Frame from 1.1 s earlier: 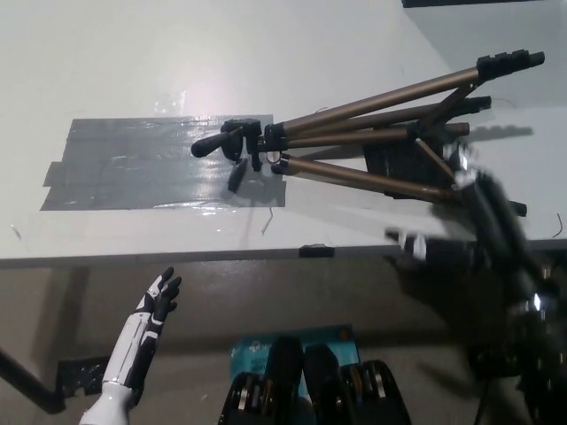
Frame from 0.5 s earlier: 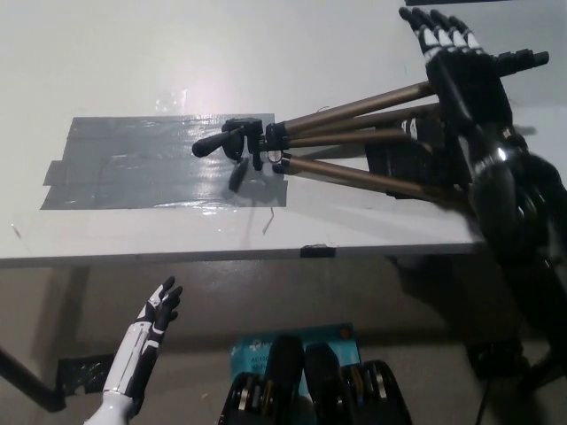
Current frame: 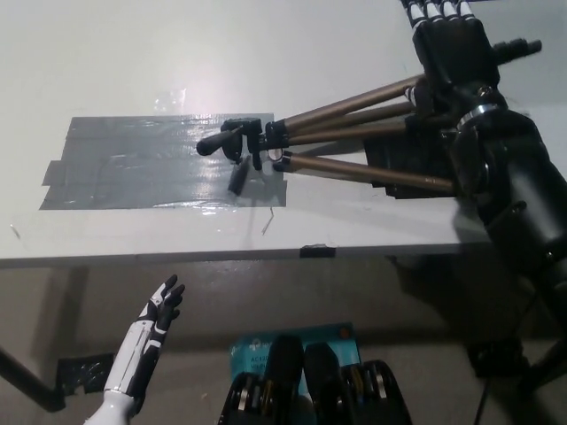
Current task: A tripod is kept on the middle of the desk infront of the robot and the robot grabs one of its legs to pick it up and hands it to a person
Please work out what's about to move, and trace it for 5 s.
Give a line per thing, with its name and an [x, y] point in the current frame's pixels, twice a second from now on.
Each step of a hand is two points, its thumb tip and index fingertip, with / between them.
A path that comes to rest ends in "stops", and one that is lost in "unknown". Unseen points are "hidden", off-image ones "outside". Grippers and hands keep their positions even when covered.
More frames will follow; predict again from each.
bronze and black tripod: [374, 131] [372, 120] [372, 120] [372, 120] [372, 122] [365, 131] [315, 75] [315, 71] [304, 63] [282, 40] hidden
left robot hand: [178, 313]/[175, 276] [178, 302]/[175, 266] [181, 302]/[178, 265] [181, 302]/[179, 265] [182, 302]/[180, 265] [182, 305]/[180, 268] [184, 305]/[183, 268] [191, 304]/[188, 266] [198, 310]/[192, 267] [204, 316]/[195, 269] [203, 316]/[196, 271]
right robot hand: [408, 93]/[399, 0] [403, 110]/[396, 13] [399, 106]/[383, 14] [403, 100]/[388, 15] [403, 101]/[392, 67] [395, 110]/[382, 76] [357, 50]/[353, 11] [347, 41]/[346, 5] [337, 40]/[332, 6] [320, 49]/[308, 4] [333, 117]/[320, 30]
human hand: outside outside outside outside outside outside [322, 11]/[330, 25] [294, 27]/[306, 51] [302, 20]/[294, 28] outside outside

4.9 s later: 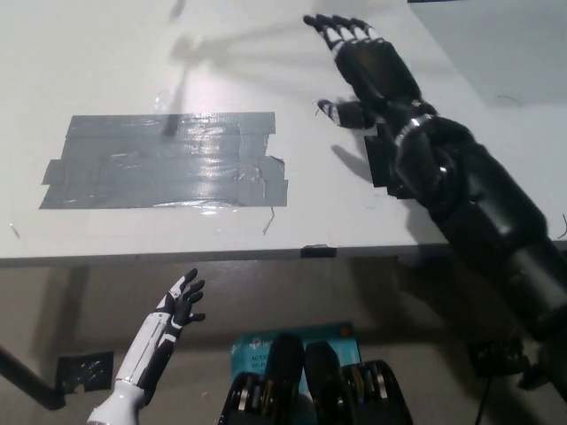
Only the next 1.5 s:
left robot hand: [204, 317]/[196, 270] [199, 313]/[195, 273] [195, 339]/[192, 297] [189, 369]/[187, 329]
right robot hand: [319, 104]/[305, 19] [390, 169]/[379, 76] [386, 364]/[388, 259] [369, 396]/[396, 309]

